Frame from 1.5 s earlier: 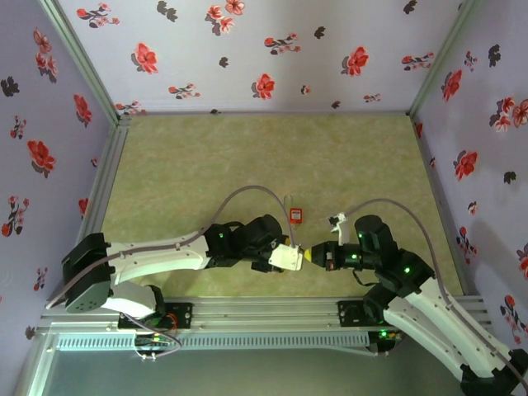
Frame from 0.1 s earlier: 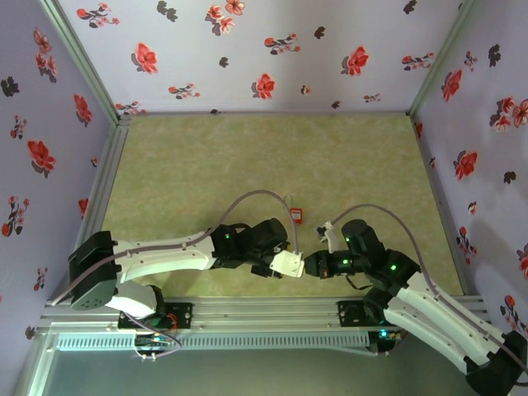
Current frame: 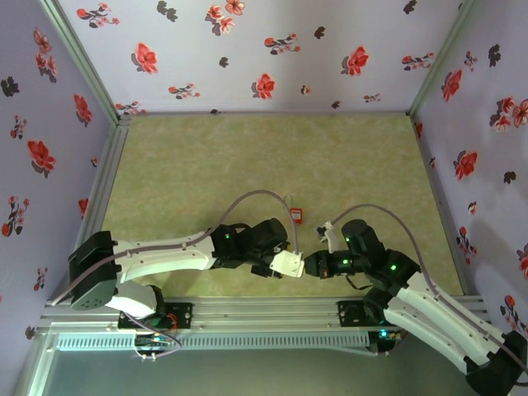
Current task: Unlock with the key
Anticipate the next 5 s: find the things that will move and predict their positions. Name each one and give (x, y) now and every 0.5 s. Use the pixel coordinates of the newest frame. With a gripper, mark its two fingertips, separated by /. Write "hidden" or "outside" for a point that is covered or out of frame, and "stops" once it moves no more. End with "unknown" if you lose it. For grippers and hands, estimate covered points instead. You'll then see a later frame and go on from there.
brass padlock: hidden hidden hidden hidden hidden (298, 263) (298, 262) (298, 257) (296, 247) (294, 237) (294, 235)
robot's left gripper: (288, 253)/(285, 268) (293, 260)/(288, 274) (292, 248)/(290, 262) (294, 248)/(295, 262) (292, 248)/(292, 262) (298, 249)/(298, 263) (297, 252)/(297, 266) (273, 214)/(291, 239) (274, 246)/(281, 247) (279, 233)/(283, 233) (278, 227)/(283, 227)
robot's right gripper: (300, 266)/(300, 266) (298, 268)/(298, 268) (298, 253)/(298, 253) (305, 238)/(311, 246) (303, 246)/(311, 252) (296, 250)/(304, 255) (296, 254)/(296, 254) (302, 246)/(303, 247) (299, 234)/(300, 235) (297, 232)/(298, 233) (299, 230)/(300, 230)

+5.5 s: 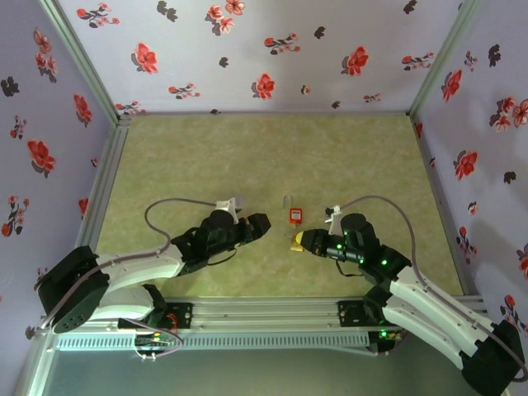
brass padlock: (295, 243) (293, 242) (289, 237) hidden hidden hidden hidden hidden (267, 214) stops
robot's left gripper: (260, 225)/(271, 220) (283, 234)/(289, 224) (293, 215)/(294, 214) (289, 212)/(293, 207) (229, 198)/(243, 190) (178, 217)/(201, 209) (172, 219)/(198, 213) (172, 218)/(198, 211) (186, 210)/(215, 206) (154, 187)/(183, 177) (145, 195)/(175, 191)
robot's right gripper: (299, 237)/(300, 238) (295, 236)/(296, 237) (292, 235)/(294, 235) (291, 232)/(292, 233) (294, 228)/(296, 228) (272, 214)/(274, 212) (267, 214)/(269, 209) (255, 219)/(271, 201) (297, 209)/(328, 201) (363, 191)/(389, 205) (370, 193)/(397, 205)

